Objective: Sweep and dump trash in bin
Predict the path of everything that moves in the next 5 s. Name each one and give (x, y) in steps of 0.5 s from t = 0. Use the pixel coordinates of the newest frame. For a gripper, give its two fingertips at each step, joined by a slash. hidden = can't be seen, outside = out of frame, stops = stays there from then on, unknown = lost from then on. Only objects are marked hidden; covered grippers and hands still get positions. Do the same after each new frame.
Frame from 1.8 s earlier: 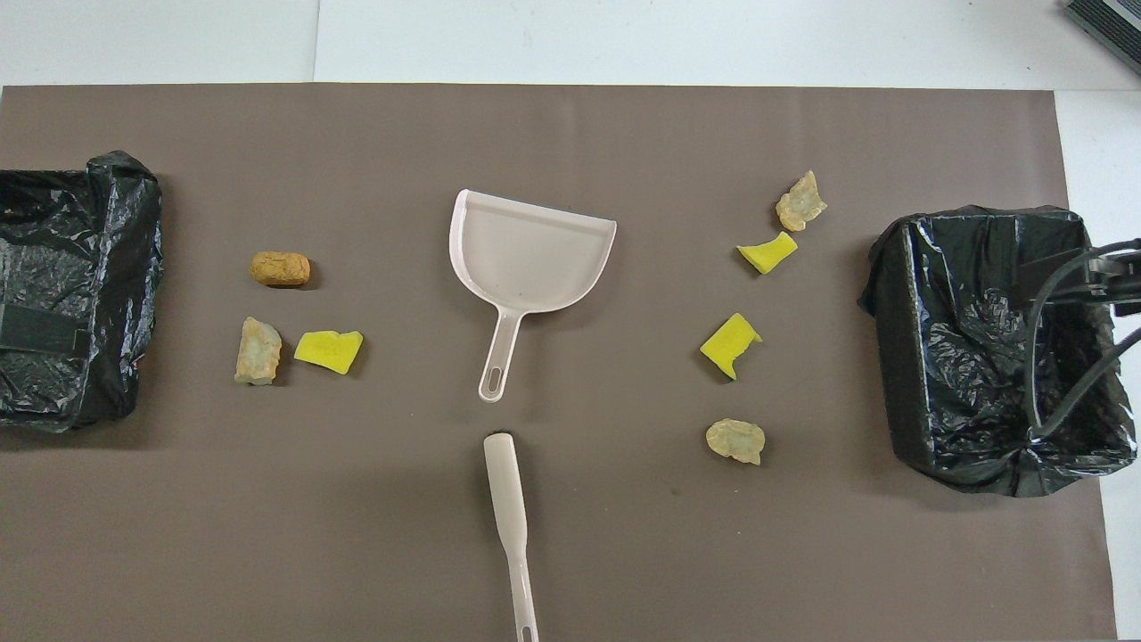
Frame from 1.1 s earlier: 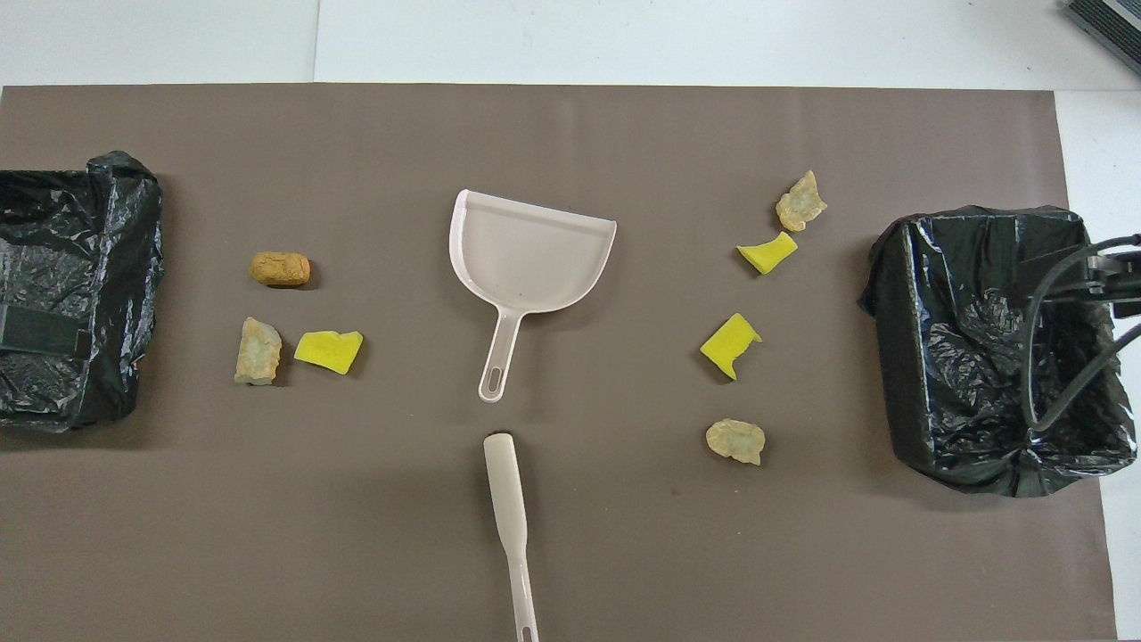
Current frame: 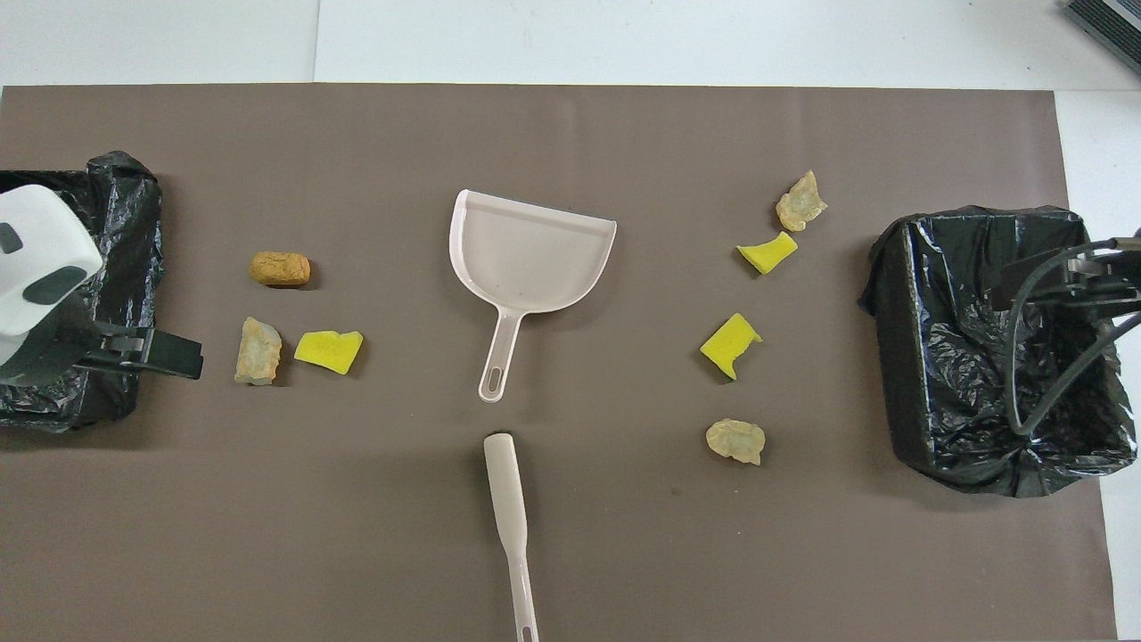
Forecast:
beige hand brush: (512, 533) (512, 533) (512, 533) (512, 533) (512, 533) (512, 533) (512, 533) (512, 533) (512, 533) (512, 533) (470, 505)
robot's left gripper: (193, 365)/(97, 358) (208, 369)/(114, 362) (228, 374)/(134, 370) (279, 392)/(185, 390) (354, 452)/(264, 462) (424, 489)/(340, 507) (502, 539)/(425, 556) (554, 565)/(486, 579) (559, 573)/(492, 585) (542, 574)/(502, 582) (488, 555)/(469, 558)
robot's right gripper: (1097, 307)/(999, 300) (1026, 287)/(935, 285) (918, 265)/(836, 269) (890, 258)/(810, 261) (889, 254)/(809, 257) (882, 257)/(802, 260) (880, 259)/(800, 262) stops

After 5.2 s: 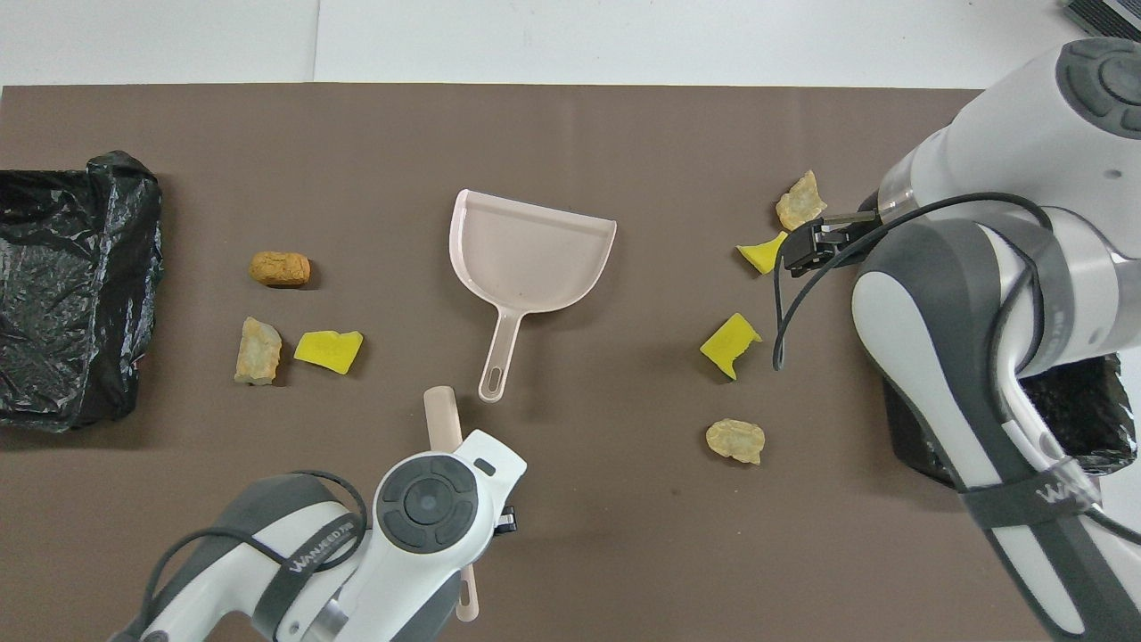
beige dustpan: (528, 266) (528, 266) (528, 266) (528, 266) (528, 266) (528, 266) (526, 263) (519, 243) (522, 251) (542, 295) (535, 337)
beige hand brush: (453, 494) (285, 394) (184, 360) (186, 368) (214, 371) (221, 369) (221, 369) (227, 369) (287, 373) (250, 337) (218, 307)
pale bread chunk: (259, 351) (259, 351) (259, 351) (259, 351) (259, 351) (264, 350) (264, 349) (270, 348) (328, 349) stops
wide yellow sponge scrap: (330, 350) (330, 350) (330, 350) (330, 350) (330, 350) (330, 350) (330, 350) (331, 349) (379, 342) stops
robot's left gripper: (471, 534)/(452, 537) (305, 441)/(285, 445) (190, 407)/(169, 410) (198, 413)/(178, 416) (229, 411)/(209, 414) (235, 410)/(216, 414) (235, 411)/(216, 414) (241, 410)/(222, 413) (301, 414)/(282, 417) (271, 378)/(251, 382) (226, 347)/(207, 351)
robot's right gripper: (875, 265)/(796, 268) (832, 259)/(755, 257) (679, 293)/(606, 280) (573, 346)/(505, 328) (537, 357)/(471, 345) (533, 357)/(480, 348) (522, 350)/(499, 348) (537, 326)/(514, 329) (585, 318)/(564, 331) (633, 319)/(621, 339) (624, 333)/(622, 357)

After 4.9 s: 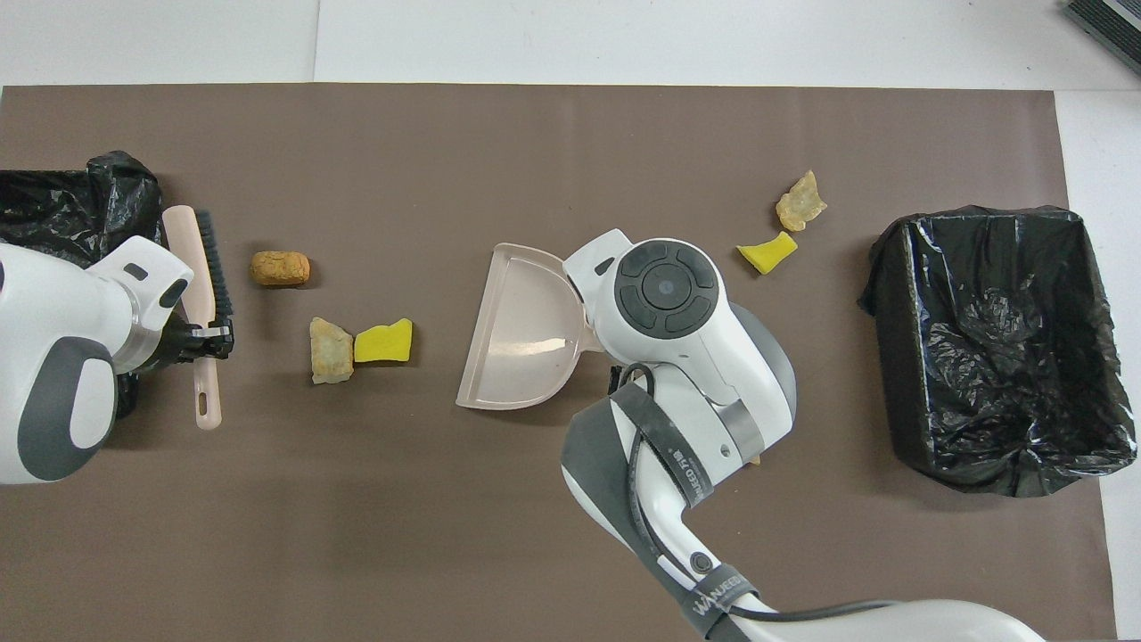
beige dustpan: (538, 333) (526, 347) (519, 355) (519, 355) (519, 355) (519, 355) (517, 355) (516, 352) (518, 340) (545, 313) (634, 277)
beige hand brush: (200, 303) (272, 319) (343, 341) (396, 374) (388, 394) (303, 399) (345, 425) (417, 430) (398, 403) (335, 373) (280, 368)
brown oval nugget: (280, 269) (319, 277) (370, 294) (434, 323) (472, 343) (474, 344) (471, 342) (496, 314) (506, 295) (531, 267) (616, 227)
pale bread chunk: (330, 351) (340, 359) (346, 364) hidden hidden (368, 381) (384, 378) (455, 367) (473, 352) (496, 326) (584, 292)
wide yellow sponge scrap: (383, 342) (391, 347) (409, 358) (458, 371) (506, 373) (510, 376) (508, 374) (521, 366) (527, 353) (554, 327) (643, 291)
robot's left gripper: (219, 348)/(200, 352) (273, 348)/(254, 350) (351, 384)/(332, 385) (418, 411)/(400, 413) (422, 441)/(404, 443) (314, 441)/(296, 446) (363, 460)/(345, 465) (445, 467)/(427, 470) (442, 457)/(424, 461) (345, 408)/(324, 412) (278, 417)/(256, 418)
robot's right gripper: (626, 332)/(622, 355) (605, 340)/(605, 364) (605, 340)/(604, 364) (606, 340)/(605, 364) (606, 340)/(605, 364) (606, 340)/(605, 363) (604, 341)/(604, 364) (602, 342)/(600, 366) (600, 334)/(598, 357) (629, 303)/(628, 326) (742, 252)/(742, 277)

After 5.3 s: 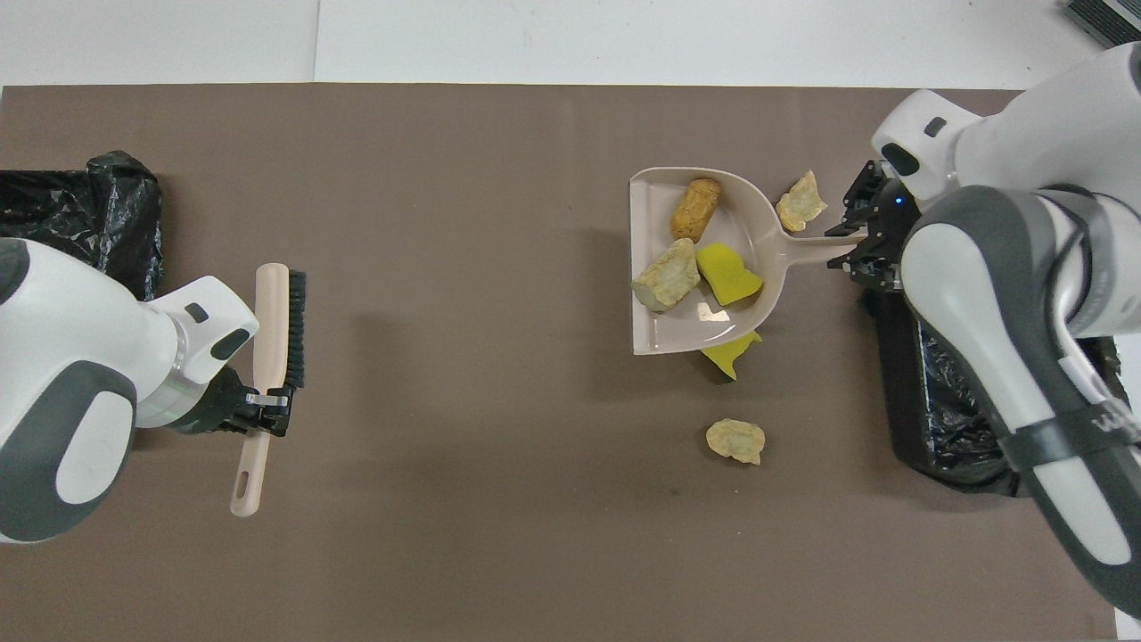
beige dustpan: (717, 260) (890, 287) (1039, 314) (1116, 342) (1136, 363) (1103, 356) (966, 285) (806, 211) (654, 192) (561, 216) (550, 227)
beige hand brush: (269, 374) (400, 424) (503, 457) (537, 475) (546, 488) stops
brown oval nugget: (695, 209) (855, 237) (992, 264) (1041, 292) (1009, 294) (1001, 292) hidden hidden (1000, 292) stops
pale bread chunk: (667, 276) (842, 308) (978, 337) (973, 342) (941, 335) (941, 335) (941, 335) (941, 335) hidden (941, 335) (941, 335)
wide yellow sponge scrap: (727, 275) (900, 299) (1044, 324) (1092, 349) (1025, 370) (1008, 374) stops
robot's left gripper: (281, 427)/(260, 428) (422, 471)/(401, 474) (532, 498)/(513, 500) (549, 511)/(531, 513) (559, 528)/(541, 529) (562, 527)/(537, 528) (566, 495)/(499, 504) (416, 384)/(347, 403) (284, 351)/(209, 366) (196, 332)/(108, 350) (138, 354)/(35, 365)
robot's right gripper: (839, 238)/(841, 263) (1005, 248)/(1012, 273) outside outside outside outside (1114, 288)/(1108, 316) (914, 252)/(894, 271) (704, 261)/(680, 270) (562, 298)/(538, 300) (564, 303)/(539, 303)

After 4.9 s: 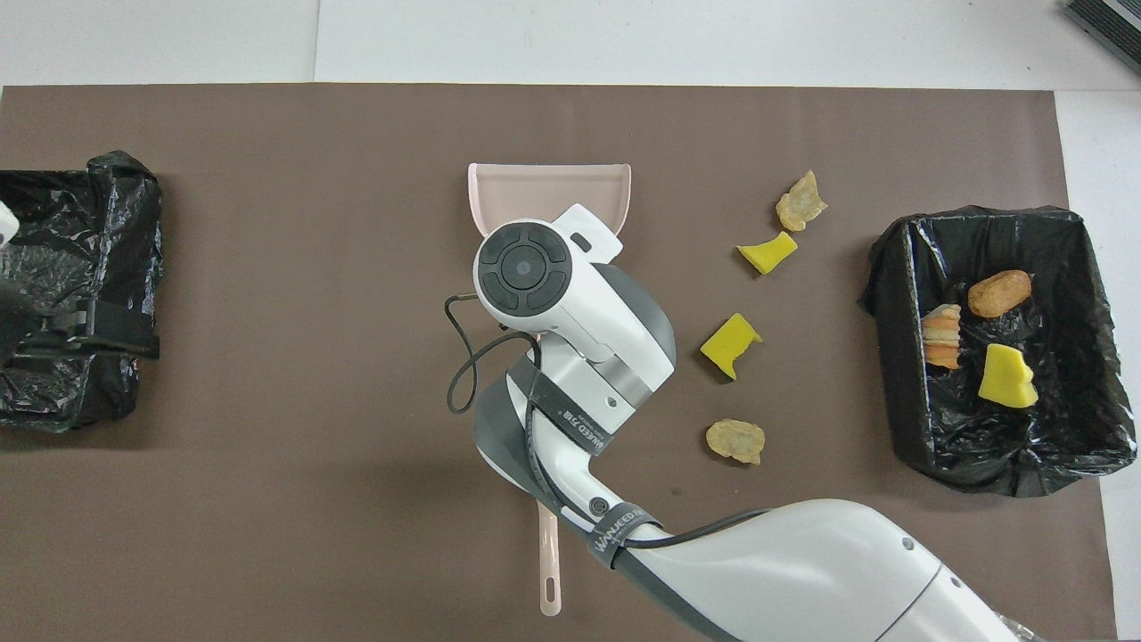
beige hand brush: (546, 490) (546, 490) (546, 490) (546, 490) (546, 490) (547, 490) (566, 476) (662, 413) (791, 330) (846, 265) (835, 278)
robot's left gripper: (146, 348)/(44, 361) (126, 369)/(19, 375) (109, 368)/(1, 373) (108, 358)/outside (105, 335)/outside stops
robot's right gripper: (561, 301)/(538, 301) (576, 308)/(509, 306) (580, 427)/(506, 422) (587, 529)/(518, 527) (582, 547)/(527, 547) (566, 550)/(540, 550) (566, 541)/(546, 540) (677, 486)/(655, 487) (822, 386)/(801, 389) (879, 301)/(861, 308) (869, 318)/(853, 328)

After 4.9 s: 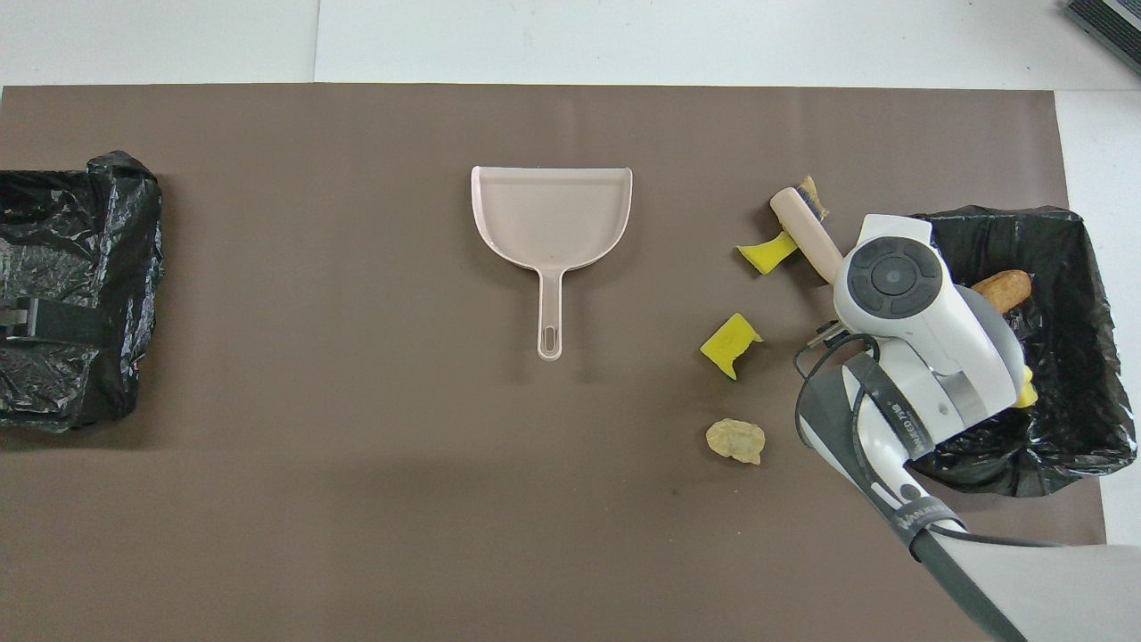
beige hand brush: (841, 271) (785, 331) (800, 312) (811, 312) (804, 316) stops
pointed tan food scrap: (802, 205) (746, 268) (726, 298) stops
small yellow sponge scrap: (768, 253) (707, 291) (688, 303) stops
notched yellow sponge scrap: (729, 344) (727, 348) (713, 378) stops
robot's right gripper: (875, 310)/(858, 320) (823, 376)/(807, 386) (854, 363)/(837, 373) (855, 365)/(836, 372) (839, 370)/(820, 375) stops

